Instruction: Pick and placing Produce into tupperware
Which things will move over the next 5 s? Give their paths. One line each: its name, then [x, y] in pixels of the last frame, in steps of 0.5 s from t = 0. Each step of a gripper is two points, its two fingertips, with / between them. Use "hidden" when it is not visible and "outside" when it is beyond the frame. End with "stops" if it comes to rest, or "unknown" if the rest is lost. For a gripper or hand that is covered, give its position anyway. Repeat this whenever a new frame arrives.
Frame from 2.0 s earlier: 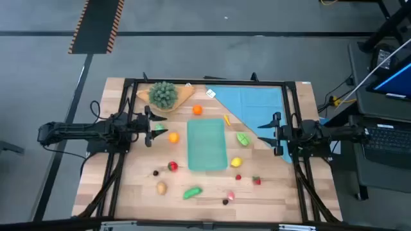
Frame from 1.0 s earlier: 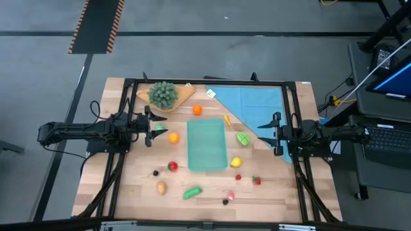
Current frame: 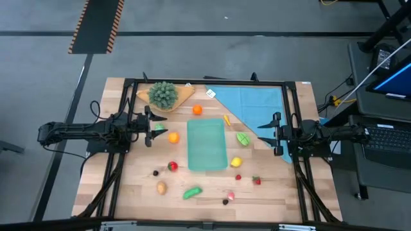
robot's left gripper: [168, 120]/[168, 130] [168, 120]/[168, 130] [168, 120]/[168, 130] [168, 120]/[168, 130] [168, 120]/[168, 130] [168, 120]/[168, 130] [168, 120]/[168, 130] [168, 120]/[168, 130] [172, 119]/[172, 129] [177, 123]/[177, 133] [180, 127]/[179, 137]
robot's right gripper: [258, 138]/[258, 128] [258, 138]/[258, 128] [258, 138]/[258, 128] [258, 138]/[258, 128] [258, 137]/[258, 128] [258, 137]/[258, 128] [258, 137]/[258, 128] [262, 133]/[261, 123] [259, 131]/[259, 121] [253, 132]/[254, 122] [252, 131]/[252, 122]

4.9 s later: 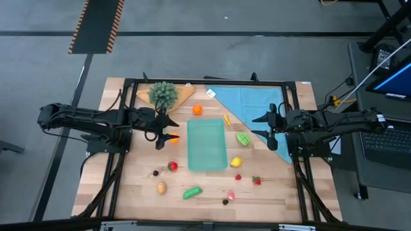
robot's right gripper: [252, 131]/[252, 122] [252, 134]/[253, 123] [252, 138]/[253, 122] [251, 142]/[253, 128] [243, 141]/[249, 128] [241, 143]/[245, 130] [240, 141]/[247, 129] [240, 143]/[248, 132] [239, 144]/[247, 133] stops

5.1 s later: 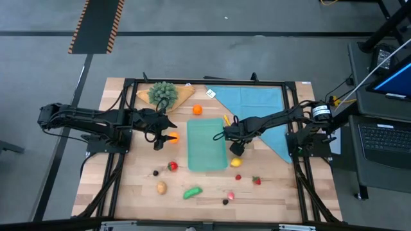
light green toy lettuce: hidden hidden hidden hidden [243, 121] [245, 120] [243, 123] [240, 126] [233, 129] [225, 130] [217, 130]
robot's right gripper: [239, 145]/[246, 136] [239, 144]/[244, 138] [239, 145]/[244, 138] [237, 141]/[242, 134] [238, 130]/[242, 123] [240, 125]/[244, 117] [237, 128]/[238, 120] [235, 133]/[234, 123] [230, 135]/[229, 125] [220, 136]/[219, 127] [214, 137]/[213, 128]

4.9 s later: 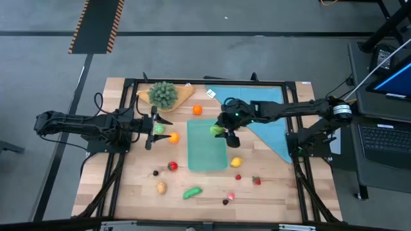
light green toy lettuce: [218, 130] [214, 130] [210, 133] [206, 140] [204, 144] stops
robot's right gripper: [215, 137]/[214, 128] [212, 137]/[210, 129] [211, 142]/[209, 134] [206, 149]/[204, 141] [205, 150]/[203, 142] [205, 151]/[203, 143] [205, 152]/[203, 143] [204, 152]/[202, 143] [204, 151]/[202, 142] [205, 146]/[202, 136] [218, 139]/[216, 128]

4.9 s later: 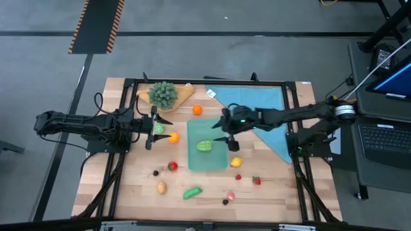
robot's right gripper: [215, 140]/[213, 129] [231, 140]/[230, 129] [242, 136]/[241, 125] stops

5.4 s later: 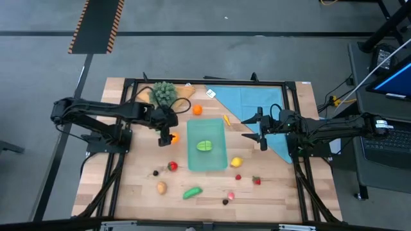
light orange toy fruit: [173, 137] hidden hidden hidden hidden hidden [175, 128] [174, 125] [175, 125] [176, 124] [177, 119]
robot's left gripper: [174, 122]/[175, 137] [174, 128]/[174, 142] [174, 133]/[175, 146] [174, 134]/[175, 147] [175, 134]/[175, 146] [175, 136]/[175, 144] [176, 130]/[177, 139] [179, 120]/[180, 130] [181, 121]/[180, 132] [182, 122]/[181, 133] [180, 112]/[182, 123]

